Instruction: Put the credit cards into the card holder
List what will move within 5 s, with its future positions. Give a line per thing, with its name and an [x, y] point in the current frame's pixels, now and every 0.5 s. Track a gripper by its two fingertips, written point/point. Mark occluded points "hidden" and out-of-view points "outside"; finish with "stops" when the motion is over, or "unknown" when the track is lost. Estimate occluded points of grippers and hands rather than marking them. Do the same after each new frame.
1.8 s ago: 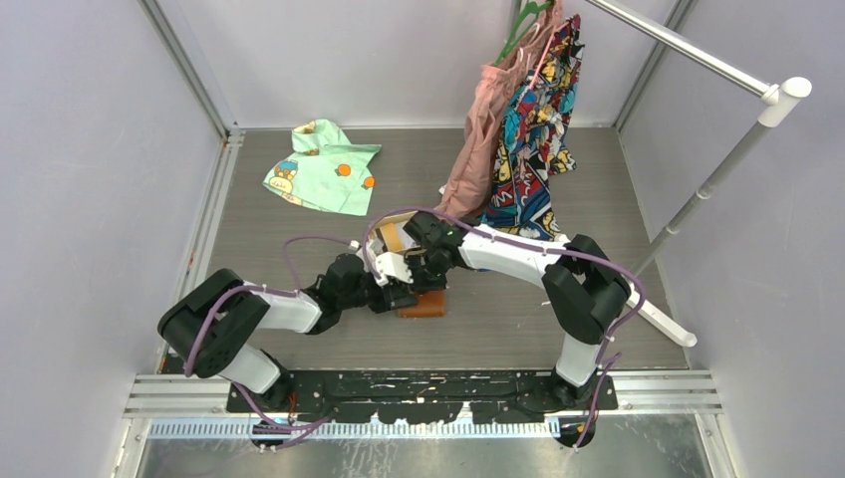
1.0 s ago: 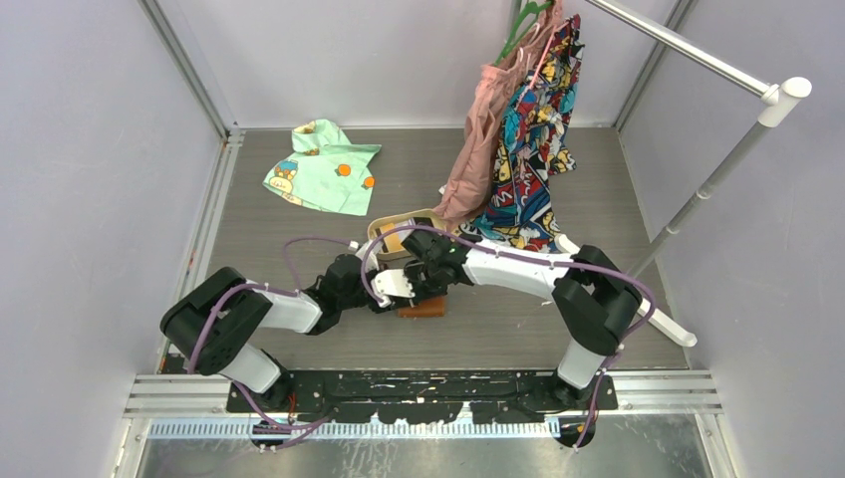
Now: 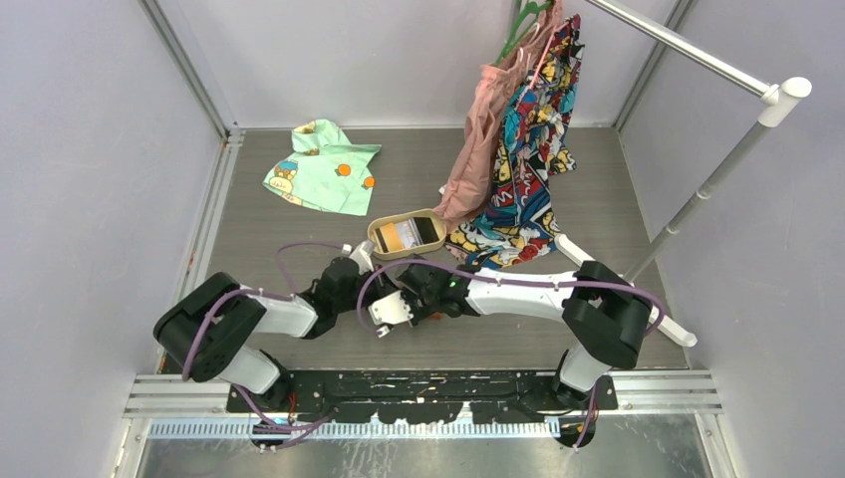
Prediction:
robot's left gripper: [410, 298]/[411, 298] [397, 291]/[398, 291] [404, 282]/[405, 282] [406, 278]/[407, 278] [413, 271]/[415, 271] [422, 267]/[424, 267] [423, 285]/[424, 285] [423, 286]/[424, 286] stops

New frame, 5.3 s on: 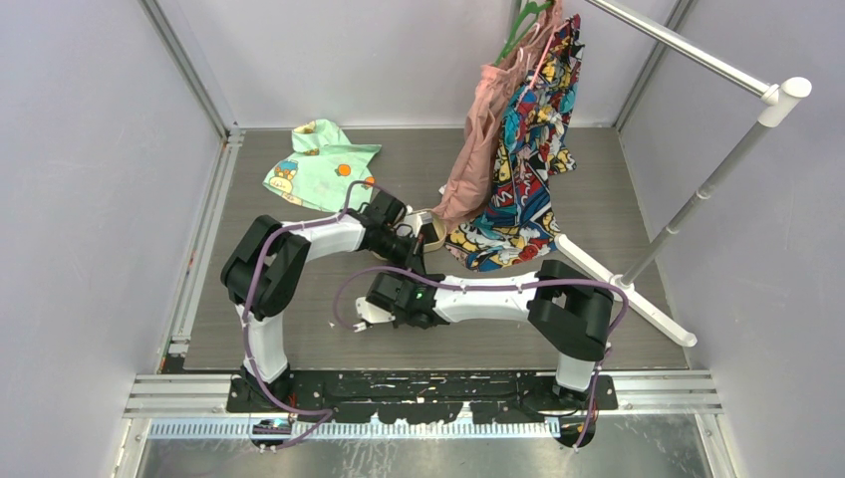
robot's left gripper: [428, 290]/[429, 290] [428, 291]/[428, 291] [421, 301]/[422, 301] [423, 292]/[425, 292] [410, 287]/[411, 287] [395, 312]/[399, 312] [403, 314]/[405, 314] stops
robot's right gripper: [427, 300]/[426, 296] [423, 306]/[421, 295] [419, 314]/[417, 302] [450, 319]/[449, 301] [452, 327]/[451, 323] [433, 311]/[428, 298] [421, 310]/[413, 295] [417, 316]/[410, 303] [412, 309]/[408, 300] [411, 310]/[409, 306] [411, 302]/[411, 302]

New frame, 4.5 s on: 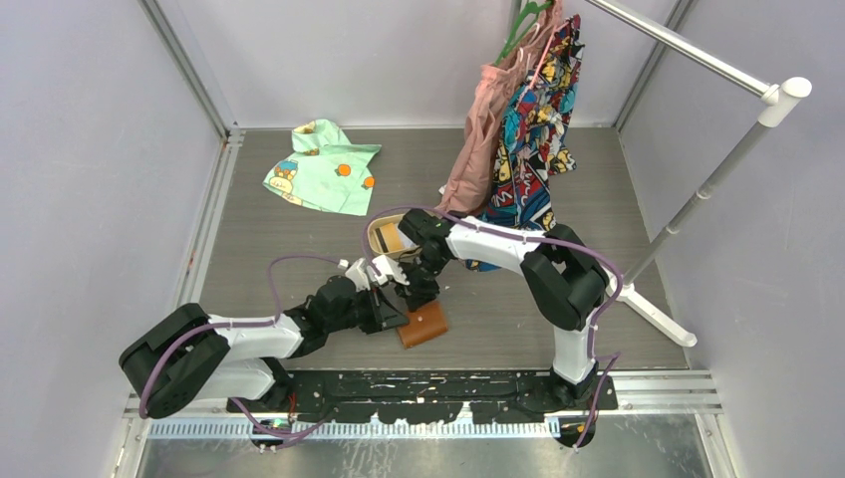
brown leather card holder: [422, 325] [422, 320] [422, 316] [426, 312] stops
robot's left gripper: [407, 319]/[408, 319] [408, 317]/[410, 317] [416, 304]/[417, 304] [418, 297]/[419, 297] stops
robot's right gripper: [411, 310]/[408, 305] [411, 301]/[411, 301] [417, 286]/[417, 286] [421, 288]/[421, 288] [429, 287]/[429, 287] [428, 279]/[428, 279] [431, 292]/[431, 292] [431, 297]/[431, 297] [429, 303]/[430, 298] stops

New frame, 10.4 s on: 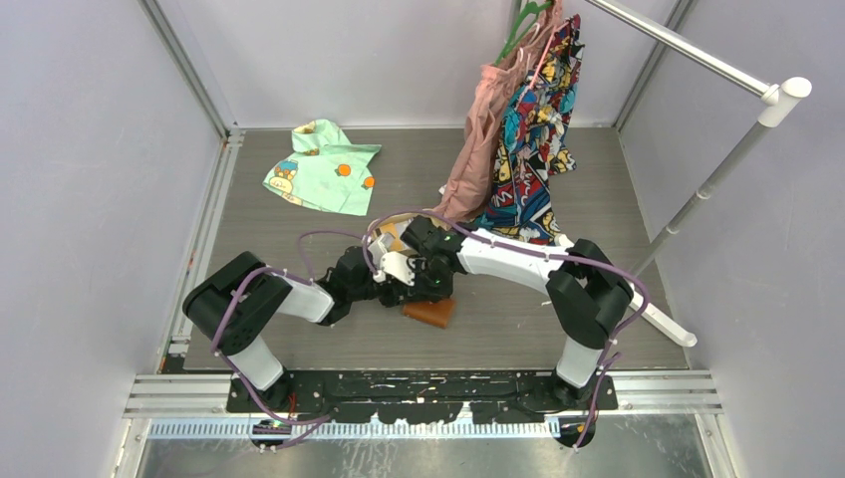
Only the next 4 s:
robot's left gripper: [425, 298]/[426, 298] [425, 298]/[425, 298] [425, 299]/[425, 298] [425, 299]/[425, 299] [426, 304]/[427, 303] [416, 300]/[417, 299] [371, 252]/[393, 258] [326, 230]/[352, 244] [314, 242]/[340, 258]
robot's right gripper: [433, 301]/[433, 301] [432, 302]/[432, 302] [432, 303]/[432, 303] [432, 305]/[432, 305] [429, 315]/[429, 315] [432, 328]/[429, 315] [478, 265]/[494, 226] [516, 214]/[557, 185] [533, 199]/[578, 185]

